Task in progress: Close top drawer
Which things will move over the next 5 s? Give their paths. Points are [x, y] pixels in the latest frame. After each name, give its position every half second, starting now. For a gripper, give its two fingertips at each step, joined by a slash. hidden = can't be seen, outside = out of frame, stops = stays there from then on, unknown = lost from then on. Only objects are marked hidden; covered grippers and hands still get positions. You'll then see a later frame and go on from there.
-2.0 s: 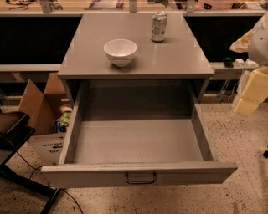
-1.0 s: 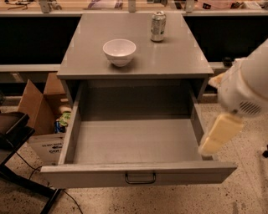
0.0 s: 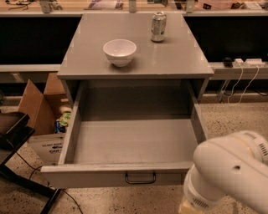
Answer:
gray top drawer: [139, 134] [139, 134] [139, 134] [139, 133] [139, 131] [138, 128] [137, 125] [137, 121] [137, 116] [137, 112] [137, 110]
robot gripper with yellow fingers: [178, 212]/[189, 180] [178, 212]/[187, 191] [178, 212]/[184, 202] [174, 207]/[178, 203] [162, 187]/[165, 182] [157, 180]/[159, 175] [151, 169]/[154, 166] [149, 161]/[151, 158] [147, 153]/[149, 150] [145, 146]/[148, 142] [146, 141]/[148, 138]

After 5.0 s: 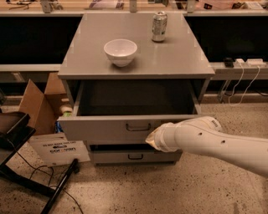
gray top drawer: [137, 110] [136, 108] [136, 104] [136, 101] stops
robot gripper with yellow fingers: [146, 141]/[148, 138] [147, 135]/[149, 132] [148, 129]/[151, 126] [150, 123]/[152, 120] [150, 121]/[152, 118] [150, 118]/[152, 115] [146, 125]/[155, 111] [144, 131]/[156, 110] [148, 122]/[156, 111] [164, 111]/[170, 102] [181, 100]/[185, 94]

